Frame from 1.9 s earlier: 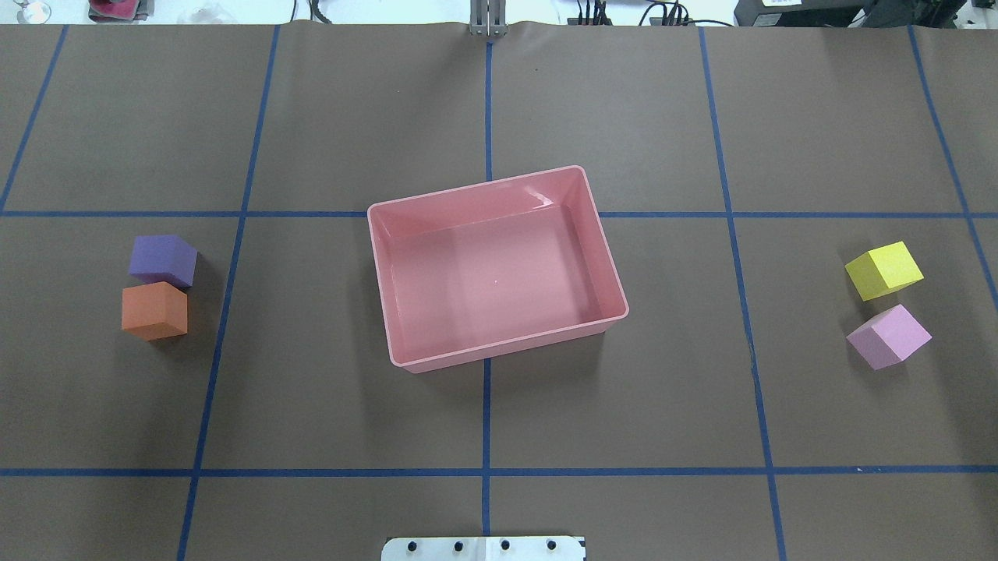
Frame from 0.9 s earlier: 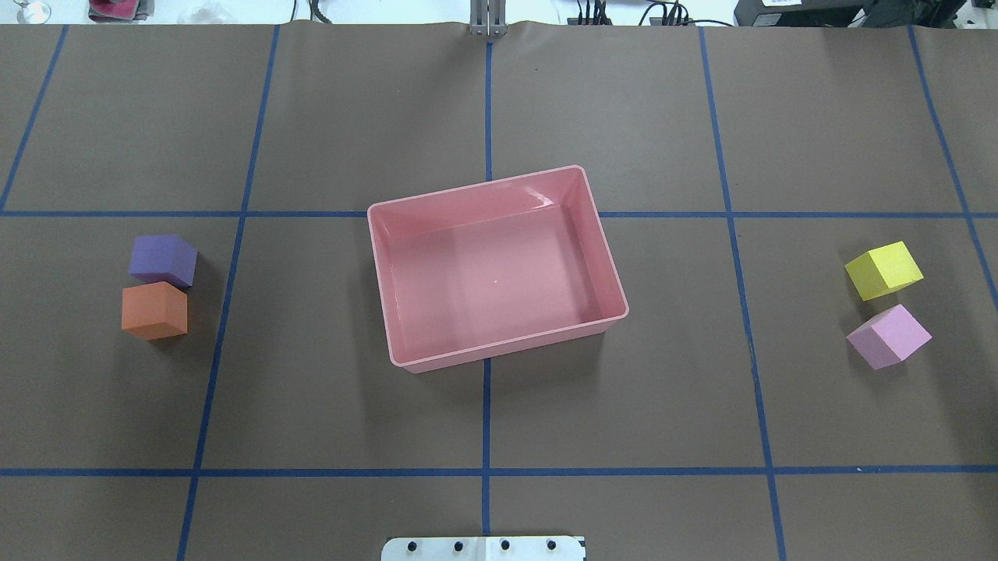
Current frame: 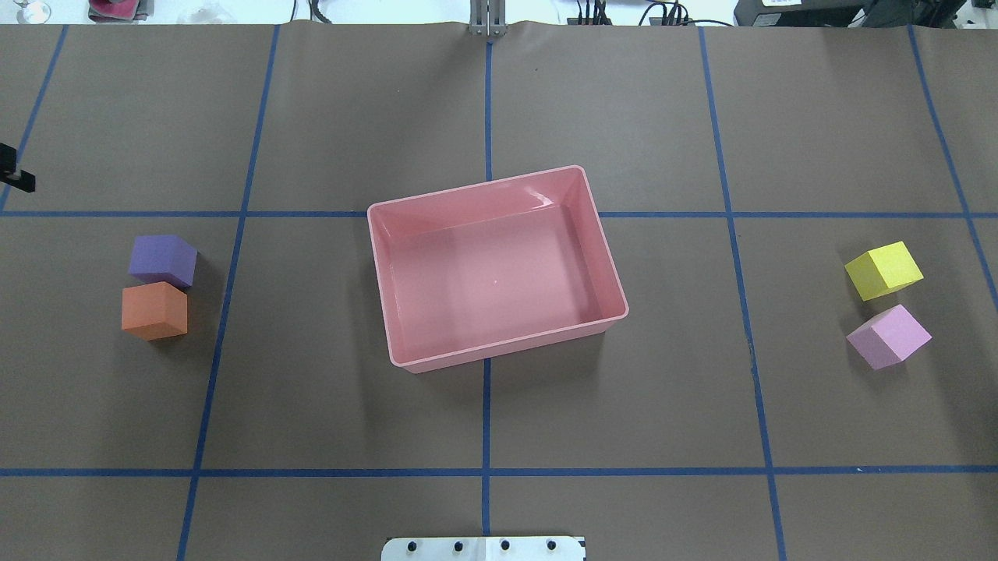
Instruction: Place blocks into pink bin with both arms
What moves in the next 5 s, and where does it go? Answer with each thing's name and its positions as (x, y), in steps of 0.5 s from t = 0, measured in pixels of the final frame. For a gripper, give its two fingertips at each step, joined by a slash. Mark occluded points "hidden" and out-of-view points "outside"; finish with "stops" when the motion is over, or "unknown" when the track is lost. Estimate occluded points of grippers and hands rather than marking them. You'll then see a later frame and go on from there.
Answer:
orange block: (154, 310) (154, 310) (154, 310) (154, 310) (154, 310) (155, 310) (155, 311) (147, 306) (132, 280) (204, 234) (349, 222)
robot's left gripper: outside/(29, 187) (82, 257)/(147, 245) (102, 277)/(164, 269) (99, 287)/(160, 281) (112, 299)/(172, 293) (119, 311)/(178, 306) (128, 312)/(182, 307) (130, 308)/(170, 304) (108, 280)/(153, 276) (176, 226)/(226, 218) (316, 222)/(364, 205)
robot's right gripper: outside outside outside outside outside outside outside outside outside outside (958, 243)/outside

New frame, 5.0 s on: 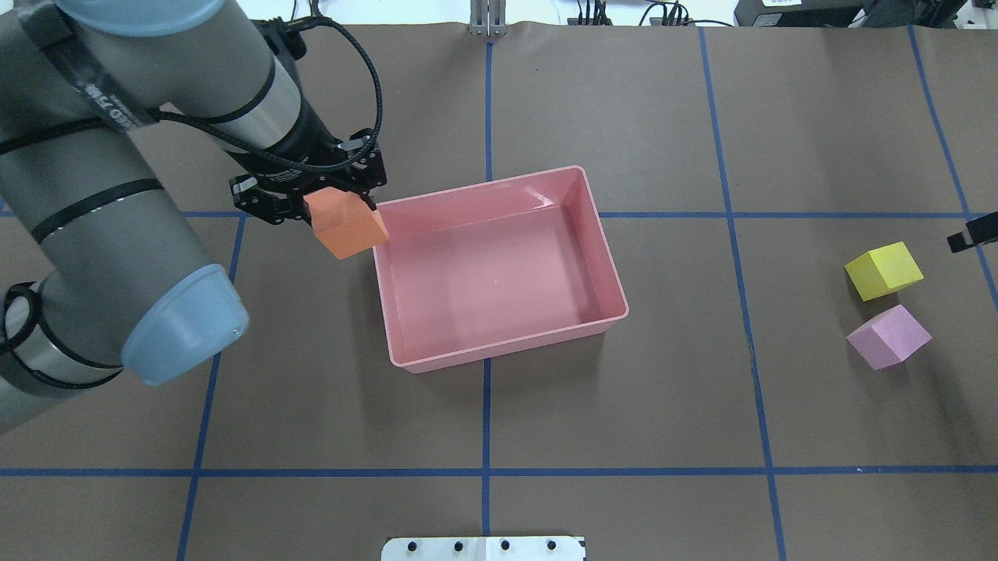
orange block: (346, 221) (409, 232) (475, 249) (487, 259) (498, 268) (521, 289) (529, 301) stops
pink block: (889, 337) (889, 337) (889, 337) (889, 337) (888, 337) (886, 337) (893, 319) (904, 274) (812, 242) (719, 210) (662, 205)
robot's left gripper: (312, 222)/(360, 205) (398, 236)/(445, 217) (447, 249)/(492, 230) (459, 260)/(502, 241) (468, 260)/(510, 243) (459, 259)/(521, 233) (456, 252)/(520, 225) (379, 234)/(451, 218) (223, 222)/(296, 226) (155, 234)/(221, 241) (144, 241)/(205, 246)
robot's right gripper: (962, 241)/outside (890, 286)/(939, 269) (876, 316)/(921, 292) (877, 338)/(921, 311) (876, 348)/(919, 322) (874, 346)/(906, 326) (883, 329)/(909, 315) (898, 280)/(922, 271) (844, 194)/(877, 192) (709, 174)/(751, 178) (620, 207)/(664, 209)

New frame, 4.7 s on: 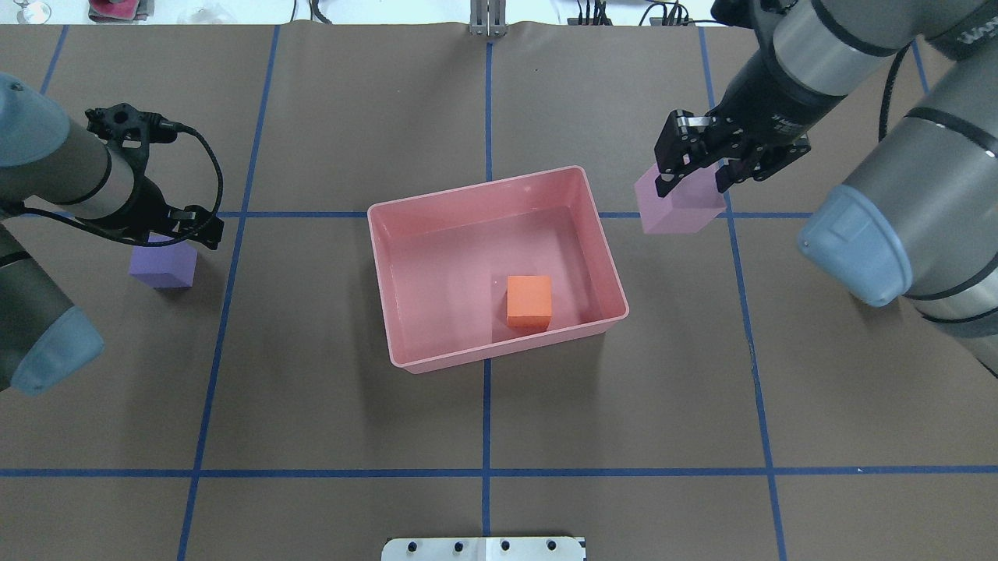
purple block: (162, 260) (162, 260) (162, 260) (162, 260) (162, 260) (162, 260) (163, 261) (163, 261) (165, 264) (171, 275) (184, 255)
pink block: (680, 196) (648, 211) (616, 225) (594, 235) (594, 236) (594, 237) (594, 241) (589, 246) (580, 248) (553, 242) (538, 242)
robot's left gripper: (150, 237)/(214, 243) (132, 238)/(192, 244) (108, 232)/(169, 240) (113, 234)/(174, 240) (119, 234)/(178, 238) (122, 237)/(181, 239) (124, 238)/(183, 238) (129, 248)/(188, 248) (143, 252)/(183, 252) (153, 265)/(189, 265) (157, 246)/(193, 243)
robot's right gripper: (661, 190)/(705, 193) (601, 217)/(646, 218) (574, 228)/(618, 229) (571, 232)/(616, 232) (571, 232)/(615, 232) (573, 233)/(618, 233) (575, 234)/(619, 234) (573, 236)/(617, 235) (558, 247)/(602, 245) (529, 236)/(586, 236) (522, 230)/(593, 231)

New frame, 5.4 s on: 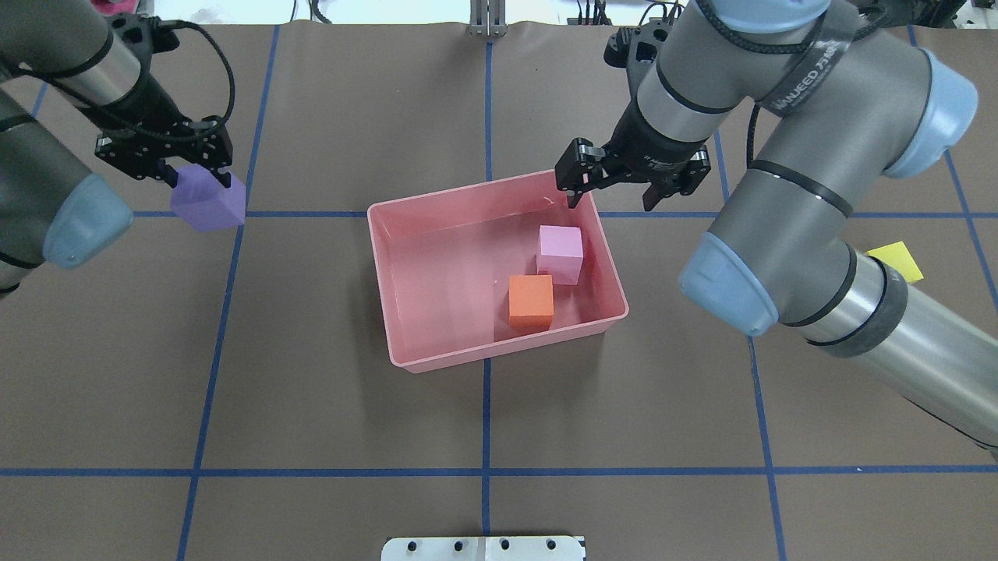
purple block: (207, 198) (328, 198) (422, 224) (437, 229) (437, 228) (437, 228) (437, 228) (437, 228) (453, 252) (451, 249) (449, 244)
yellow block: (884, 271) (884, 271) (884, 271) (884, 271) (884, 271) (884, 271) (884, 271) (884, 271) (884, 271) (865, 230) (845, 186)
robot's left gripper: (187, 190)/(227, 184) (293, 167)/(339, 153) (397, 219)/(438, 205) (413, 222)/(452, 210) (414, 221)/(452, 209) (413, 222)/(451, 210) (412, 222)/(450, 210) (413, 223)/(450, 211) (402, 230)/(462, 213) (403, 231)/(467, 214) (362, 212)/(432, 201)
robot's right gripper: (572, 203)/(641, 205) (720, 174)/(784, 162) (850, 175)/(909, 156) (889, 200)/(942, 178) (896, 229)/(946, 208) (878, 260)/(928, 241) (870, 276)/(919, 256) (867, 275)/(915, 254) (864, 273)/(909, 254) (863, 260)/(893, 245) (854, 198)/(889, 185)

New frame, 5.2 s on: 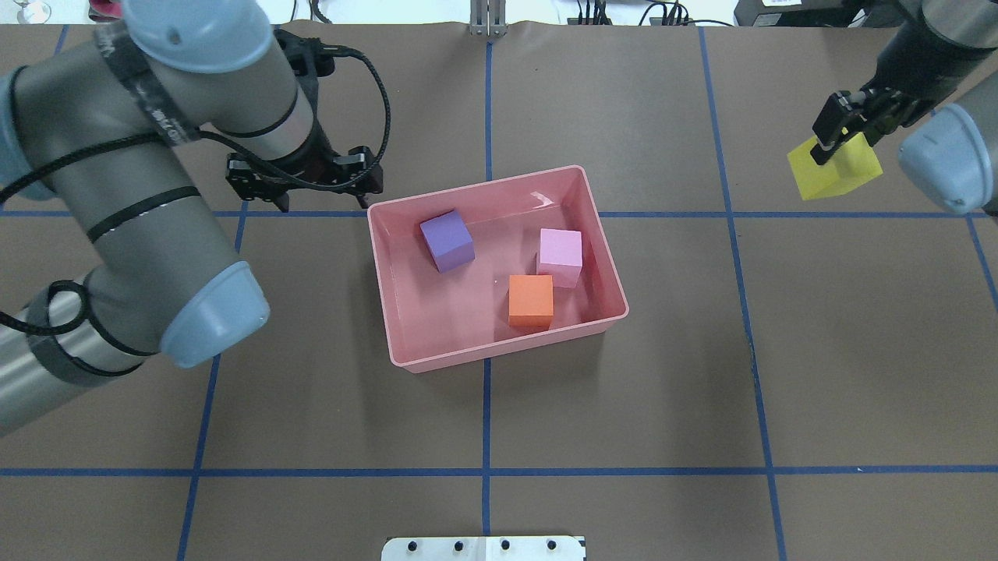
yellow block: (834, 164) (695, 183) (516, 236) (476, 265) (459, 277) stops
robot's left gripper: (293, 205)/(365, 201) (162, 196)/(233, 203) (80, 191)/(148, 202) (73, 192)/(141, 203) (72, 191)/(140, 202) (56, 194)/(125, 203) outside/(37, 191) outside outside outside outside
robot's right gripper: (816, 162)/(853, 152) (641, 173)/(684, 175) (493, 227)/(536, 234) (458, 254)/(500, 261) (438, 243)/(507, 253) (511, 194)/(582, 202) (791, 145)/(858, 130) (992, 171)/outside outside outside outside

